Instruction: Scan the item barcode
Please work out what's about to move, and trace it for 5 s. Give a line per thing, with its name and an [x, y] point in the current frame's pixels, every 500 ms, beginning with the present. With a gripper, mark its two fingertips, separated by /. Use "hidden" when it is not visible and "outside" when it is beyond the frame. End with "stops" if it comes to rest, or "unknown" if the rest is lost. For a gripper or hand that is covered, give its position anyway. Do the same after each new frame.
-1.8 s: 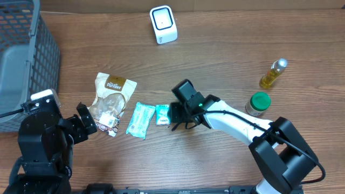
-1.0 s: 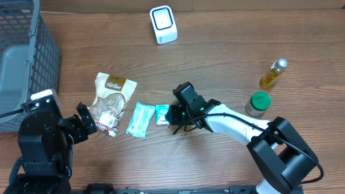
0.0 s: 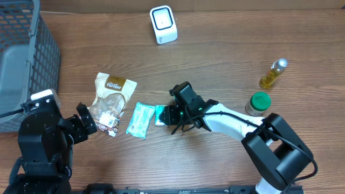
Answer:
small teal tissue pack: [162, 115] [162, 115] [163, 113] [166, 109] [168, 105] [176, 109] [184, 114] [192, 120] [192, 119] [192, 117] [191, 113]
robot's right gripper: [161, 118]/[171, 118] [164, 115]/[171, 115] [165, 115]/[170, 115] [167, 115]/[168, 115] [171, 110]/[171, 110] [187, 104]/[187, 104] [194, 112]/[194, 112] [198, 117]/[198, 117] [197, 116]/[197, 116] [198, 122]/[198, 122] [194, 116]/[194, 116]

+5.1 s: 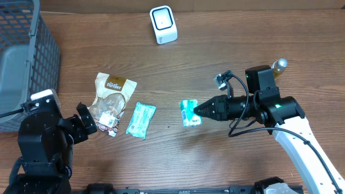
small teal tissue pack: [191, 113] [206, 99] [190, 44] [180, 12] hidden [159, 9] [163, 8] [161, 16] [165, 17] [168, 19] [208, 86]
robot's right gripper: [197, 111]/[197, 111] [212, 95]/[212, 95] [211, 28]/[211, 28] [174, 18]/[174, 18] [164, 17]/[164, 17] [163, 11]/[163, 11] [164, 10]/[164, 10] [163, 18]/[163, 18] [163, 16]/[163, 16] [179, 24]/[179, 24] [211, 83]/[212, 83]

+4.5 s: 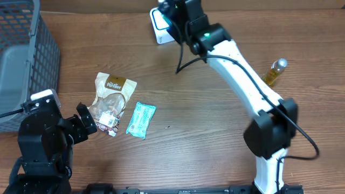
small teal tissue pack: [168, 19] [208, 86] [218, 91] [218, 91] [223, 91] [236, 89] [243, 88] hidden [243, 87] stops
robot's right gripper: [179, 24]/[179, 24] [211, 83]/[212, 83] [223, 86]/[232, 86] [190, 84]/[195, 83] [194, 95]/[200, 94] [224, 91]/[231, 91] [211, 90]/[218, 91] [165, 109]/[176, 108] [151, 108]/[166, 106] [145, 114]/[159, 111] [151, 113]/[156, 112]

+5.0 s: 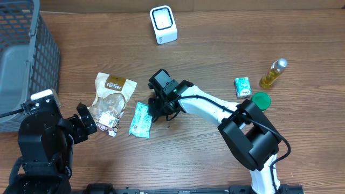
long light-teal wipes packet: [142, 120] [142, 121] [142, 122] [141, 123] [159, 116] [169, 112] stops
robot's right gripper: [151, 113]/[156, 112] [154, 113]/[154, 113] [151, 114]/[158, 113] [150, 116]/[150, 116] [176, 108]/[176, 108] [180, 104]/[185, 104] [165, 118]/[165, 118] [164, 116]/[164, 116] [165, 116]/[165, 116] [165, 111]/[165, 111] [173, 119]/[173, 119]

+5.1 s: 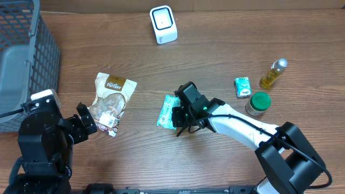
robot's left gripper: [45, 119]/[82, 105] [45, 119]/[82, 105] [45, 119]/[82, 105] [45, 119]/[82, 105] [45, 119]/[82, 105] [45, 119]/[82, 105] [42, 110]/[80, 96] [87, 106]/[93, 105] [121, 105]/[121, 105] [149, 115]/[149, 115] [160, 118]/[160, 118]
robot's right gripper: [174, 120]/[174, 120] [174, 122]/[174, 122] [172, 123]/[172, 123] [176, 103]/[186, 103] [175, 102]/[196, 102] [179, 99]/[202, 102] [178, 102]/[200, 105] [176, 101]/[198, 104] [173, 99]/[194, 101] stops

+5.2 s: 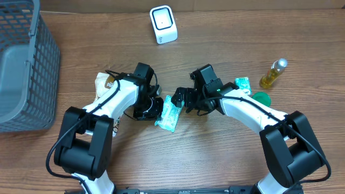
robot's left gripper: [160, 119]/[160, 119] [155, 117]/[156, 117] [155, 115]/[155, 115] [158, 120]/[160, 120] [160, 121]/[162, 121] [160, 121]/[161, 121] [154, 122]/[157, 122] [156, 128]/[159, 128] stops
robot's right gripper: [174, 101]/[195, 103] [173, 102]/[193, 104] [172, 102]/[193, 104] [172, 102]/[193, 104] [171, 104]/[191, 106] [172, 105]/[191, 107] [172, 105]/[189, 107] [172, 105]/[189, 107] [170, 106]/[186, 109] [172, 105]/[184, 108] [169, 104]/[179, 107]

